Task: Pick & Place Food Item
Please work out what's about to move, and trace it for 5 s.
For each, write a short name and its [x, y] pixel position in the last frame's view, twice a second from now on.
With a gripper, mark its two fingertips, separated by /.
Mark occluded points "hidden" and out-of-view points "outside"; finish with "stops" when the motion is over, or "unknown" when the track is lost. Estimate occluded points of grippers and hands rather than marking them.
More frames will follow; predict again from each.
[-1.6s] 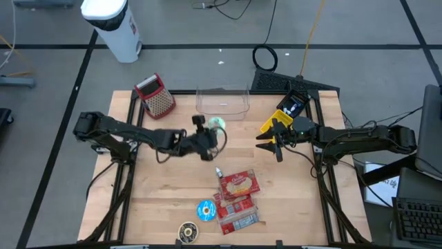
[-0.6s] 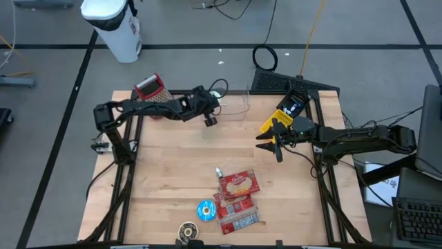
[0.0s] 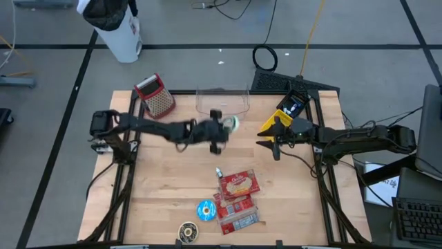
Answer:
green and white spool: [231, 124] [229, 130] [228, 136] [227, 138] [227, 139] [232, 137] [244, 131] [271, 122] [274, 127] stops
robot's left gripper: [231, 128]/[231, 130] [228, 144]/[228, 145] [228, 143]/[228, 144] [227, 143]/[227, 144] [228, 145]/[228, 147] [231, 144]/[233, 154] stops
robot's right gripper: [256, 142]/[257, 135] [249, 136]/[250, 132] [235, 139]/[234, 132] [230, 138]/[230, 134] [230, 137]/[230, 136] [232, 130]/[232, 130] [247, 128]/[247, 128] [273, 121]/[273, 121] [275, 126]/[276, 126] stops

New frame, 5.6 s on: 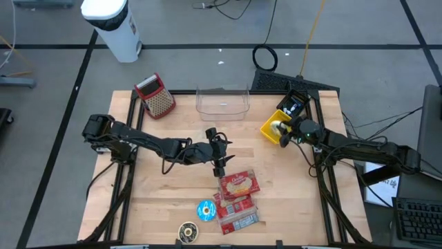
blue spool: [207, 210] [207, 210] [207, 210] [207, 210] [207, 210] [207, 210] [207, 210] [207, 210] [207, 208] [209, 201] [225, 165]
robot's left gripper: [233, 143]/[235, 155] [233, 143]/[235, 155] [233, 143]/[235, 155] [233, 143]/[235, 155] [232, 143]/[235, 155] [225, 163]/[225, 175] [206, 190]/[206, 202] [205, 199]/[207, 210] [205, 199]/[205, 207] [207, 197]/[207, 198] [222, 156]/[222, 158]
robot's right gripper: [277, 126]/[281, 122] [281, 122]/[286, 117] [278, 123]/[283, 119] [278, 128]/[283, 124] [275, 122]/[279, 118] [272, 138]/[270, 131] [273, 146]/[270, 139] [272, 146]/[270, 139] [272, 146]/[269, 139] [271, 146]/[269, 139] [266, 140]/[265, 134]

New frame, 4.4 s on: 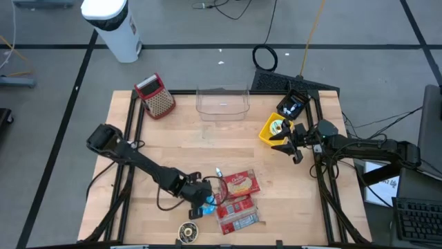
blue spool: [207, 205] [223, 170] [237, 142] [245, 141] [243, 139] [242, 142] [241, 144] [242, 146] [247, 144] [258, 136] [268, 130]
robot's left gripper: [207, 199]/[207, 201] [219, 161]/[219, 163] [235, 134]/[236, 136] [242, 134]/[243, 136] [241, 134]/[242, 136] [239, 138]/[240, 140] [239, 138]/[239, 141] [238, 139]/[240, 146] [234, 137]/[239, 150] [230, 136]/[235, 149] [229, 139]/[234, 151]
robot's right gripper: [272, 146]/[269, 139] [267, 141]/[266, 135] [262, 140]/[262, 134] [257, 143]/[256, 135] [248, 144]/[248, 136] [243, 145]/[244, 139] [244, 145]/[244, 142] [244, 145]/[244, 144] [251, 142]/[251, 141] [268, 130]/[268, 129] [271, 130]/[271, 130]

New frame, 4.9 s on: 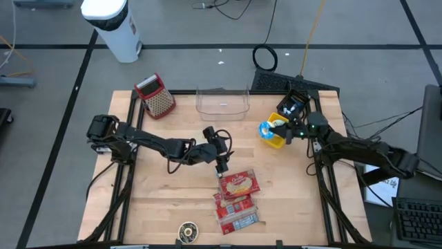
blue spool: [267, 130] [274, 128] [281, 126] [276, 130] stops
black and cream spool: [188, 232] [188, 232] [188, 232] [188, 232] [188, 232] [188, 232] [188, 232] [188, 232] [188, 232] [190, 226] [194, 218]
robot's left gripper: [229, 139]/[234, 151] [229, 138]/[234, 150] [229, 136]/[234, 148] [229, 136]/[234, 148] [229, 136]/[234, 148] [229, 136]/[234, 148] [229, 136]/[234, 148] [226, 153]/[227, 166] [192, 207]/[193, 220] [186, 219]/[188, 232] [186, 219]/[188, 226]
robot's right gripper: [270, 132]/[270, 131] [272, 126]/[272, 125] [284, 125]/[284, 125] [276, 131]/[276, 130] [275, 134]/[276, 133] [276, 130]/[279, 126] [274, 126]/[278, 120] [269, 128]/[271, 123] stops

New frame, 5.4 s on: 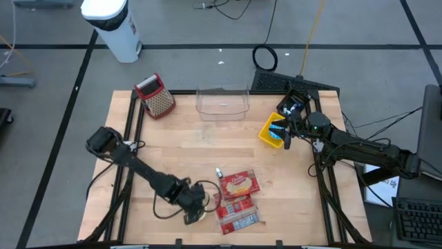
black and cream spool: [196, 212] [209, 173] [223, 151] [236, 138] [240, 138] [242, 138] [242, 138] [242, 138] [244, 135] [262, 133] [269, 133]
robot's left gripper: [195, 206]/[196, 208] [209, 167]/[209, 169] [223, 138]/[225, 141] [234, 132]/[235, 135] [242, 135]/[243, 138] [240, 131]/[241, 134] [239, 131]/[240, 134] [239, 132]/[240, 135] [236, 133]/[243, 146] stops
robot's right gripper: [269, 128]/[271, 123] [269, 128]/[271, 123] [269, 127]/[271, 123] [266, 132]/[267, 127] [259, 141]/[259, 135] [251, 142]/[251, 132] [242, 146]/[242, 137] [242, 141]/[243, 138] [243, 140]/[243, 139] [263, 139]/[263, 138] [273, 139]/[273, 138]

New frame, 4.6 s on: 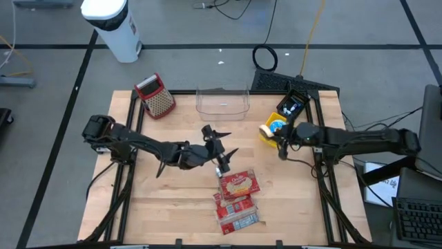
robot's left gripper: [231, 133]/[238, 148] [233, 133]/[239, 147] [233, 133]/[239, 147] [233, 133]/[239, 147] [233, 133]/[239, 147] [233, 133]/[239, 147] [233, 133]/[239, 147] [235, 139]/[240, 154] [221, 161]/[220, 176] [219, 162]/[217, 176] [221, 166]/[219, 177]
robot's right gripper: [267, 137]/[267, 136] [273, 140]/[274, 139] [274, 141]/[275, 140] [276, 140]/[276, 139] [275, 140]/[277, 137] [273, 139]/[277, 133] [273, 137]/[277, 130] [272, 129]/[275, 122] [272, 137]/[272, 129] stops

